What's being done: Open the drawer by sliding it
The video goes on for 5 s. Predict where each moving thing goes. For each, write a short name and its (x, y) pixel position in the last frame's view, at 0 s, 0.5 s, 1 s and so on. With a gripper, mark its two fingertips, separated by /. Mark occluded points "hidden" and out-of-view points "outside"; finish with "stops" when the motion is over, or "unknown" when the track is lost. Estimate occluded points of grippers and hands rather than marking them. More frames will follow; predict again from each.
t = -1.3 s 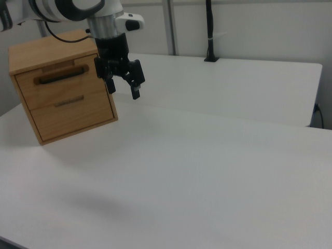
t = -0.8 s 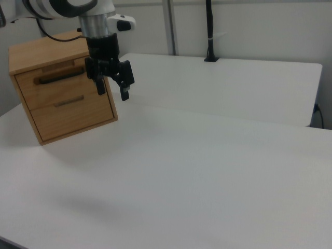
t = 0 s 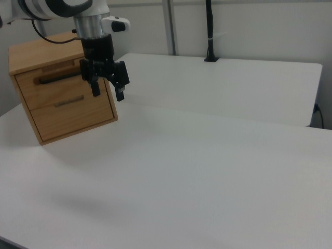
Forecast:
wooden drawer with black handle: (61, 83) (61, 83) (61, 83) (61, 83) (61, 83) (61, 83) (61, 83) (61, 83) (62, 84) (65, 88) (68, 93)
gripper: (120, 100)/(98, 96) (119, 102)/(97, 98) (120, 103)/(98, 98) (108, 101)/(87, 96) (97, 93)/(80, 81) (79, 93)/(67, 78) (74, 83)/(68, 74) (68, 84)/(62, 75) (66, 81)/(64, 78) (67, 82)/(65, 79) (74, 93)/(72, 90)

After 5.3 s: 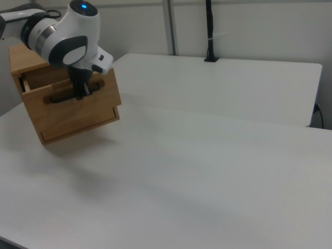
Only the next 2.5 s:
wooden drawer with black handle: (70, 96) (71, 98) (73, 100) stops
gripper: (79, 99)/(78, 96) (85, 107)/(84, 104) (87, 105)/(79, 91) (103, 107)/(83, 94) (129, 109)/(105, 105) (131, 101)/(107, 98)

